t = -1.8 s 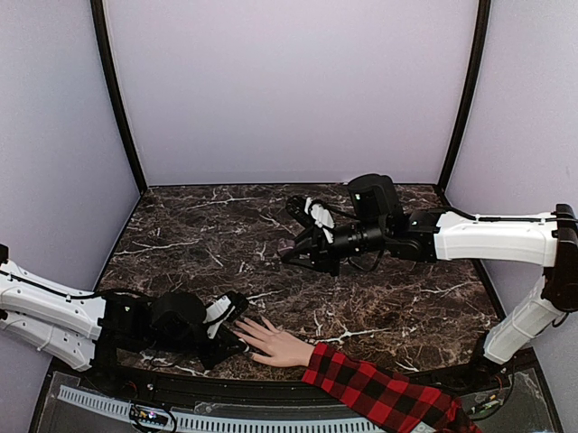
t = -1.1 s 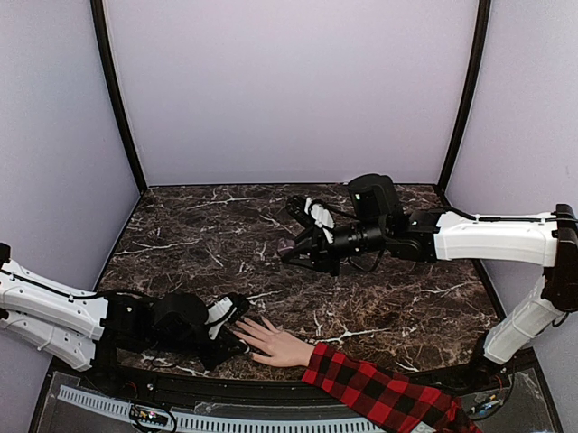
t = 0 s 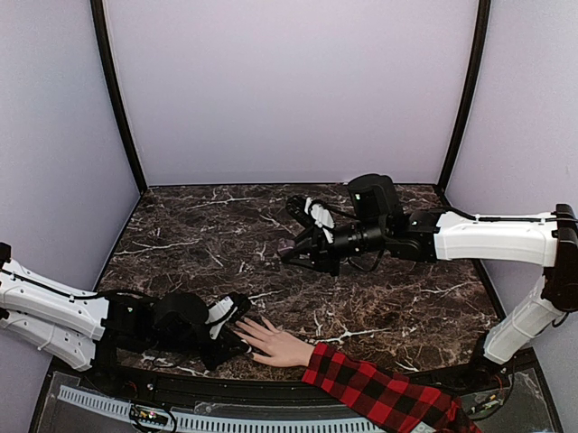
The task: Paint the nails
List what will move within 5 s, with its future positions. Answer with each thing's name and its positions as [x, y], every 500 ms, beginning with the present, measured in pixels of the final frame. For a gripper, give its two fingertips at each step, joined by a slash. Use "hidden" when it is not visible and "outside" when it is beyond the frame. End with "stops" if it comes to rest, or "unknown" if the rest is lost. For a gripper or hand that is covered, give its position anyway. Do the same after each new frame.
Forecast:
robot's left gripper: [244, 342]/[247, 347] [239, 340]/[243, 344] [239, 335]/[243, 339] [241, 342]/[245, 346] [237, 341]/[241, 345] [234, 335]/[238, 339] [241, 341]/[244, 346] [242, 342]/[245, 347] [242, 343]/[245, 347] [239, 339]/[242, 344] [232, 335]/[236, 340]

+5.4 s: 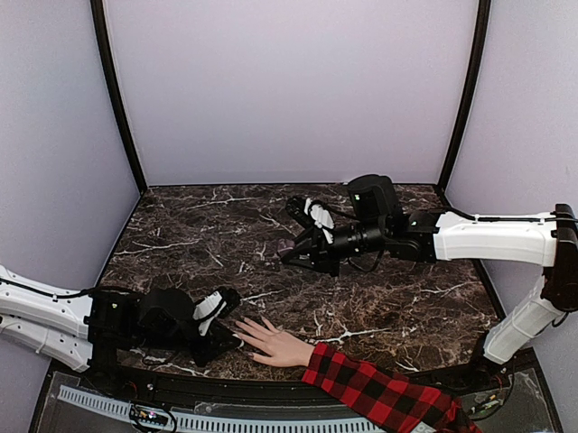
white nail polish brush cap: [240, 342] [243, 350] [245, 352] [246, 351] [247, 349] [246, 349] [240, 344] [240, 348] [245, 354] [243, 348] [239, 343]
robot's left gripper: [236, 336]/[239, 341] [241, 347]/[244, 352] [242, 346]/[245, 352] [242, 344]/[245, 350] [245, 344]/[248, 349] [243, 343]/[247, 349] [236, 339]/[239, 344] [235, 334]/[238, 339] [243, 349]/[246, 355] [240, 343]/[243, 348] [235, 339]/[239, 344]

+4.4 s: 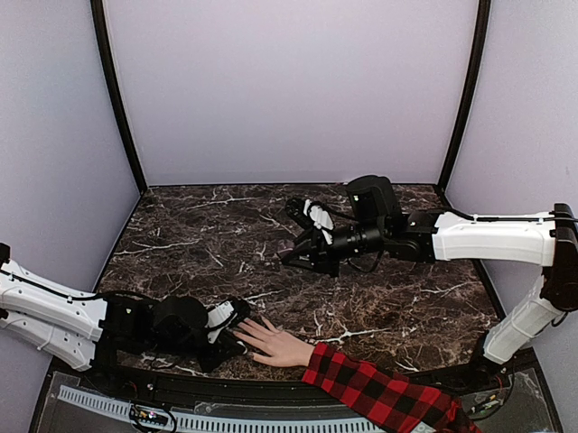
robot's left gripper: [240, 343]/[243, 348] [236, 339]/[239, 344] [232, 332]/[236, 337] [242, 348]/[245, 353] [238, 344]/[241, 349] [233, 335]/[237, 340] [240, 344]/[244, 349] [237, 340]/[241, 345] [231, 331]/[235, 336] [240, 336]/[244, 341] [243, 339]/[246, 344]

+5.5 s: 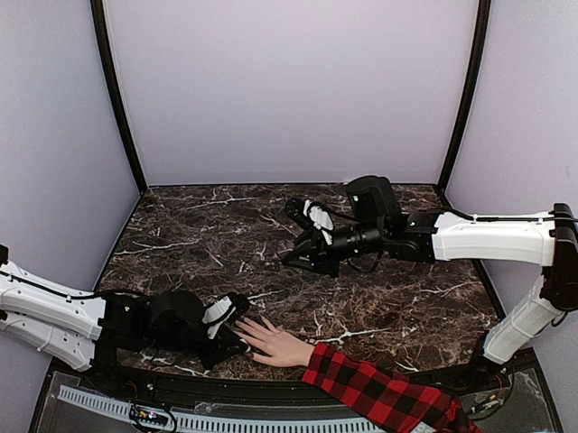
robot's left gripper: [243, 341]/[246, 346] [243, 342]/[246, 347] [242, 343]/[246, 348] [242, 344]/[246, 348] [242, 345]/[245, 350] [238, 343]/[241, 348] [232, 335]/[236, 340] [238, 342]/[241, 346] [237, 343]/[240, 347] [232, 332]/[236, 337] [239, 343]/[242, 348]

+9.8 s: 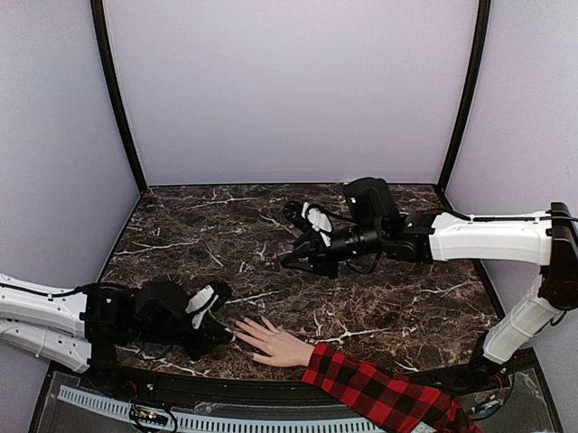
white nail polish brush cap: [232, 336] [241, 292] [249, 248] [258, 221] [267, 223] [275, 226] [278, 227] [279, 229] [282, 233] [285, 239] [288, 245]
pink nail polish bottle: [285, 252] [288, 249] [290, 247] [293, 247] [297, 250] [301, 254] stops
robot's left gripper: [227, 331]/[231, 335] [229, 287]/[233, 291] [238, 229]/[241, 233] [257, 217]/[259, 222] [269, 214]/[270, 219] [271, 219]/[272, 224] [272, 220]/[272, 225] [274, 223]/[275, 228] [277, 227]/[277, 232] [279, 231]/[280, 236] [284, 239]/[284, 244]
robot's right gripper: [283, 262]/[285, 255] [283, 261]/[285, 253] [286, 259]/[288, 252] [293, 257]/[295, 249] [296, 263]/[297, 255] [298, 265]/[300, 256] [299, 265]/[300, 257] [298, 264]/[299, 256] [297, 262]/[298, 253] [297, 263]/[298, 255] [295, 266]/[296, 258]

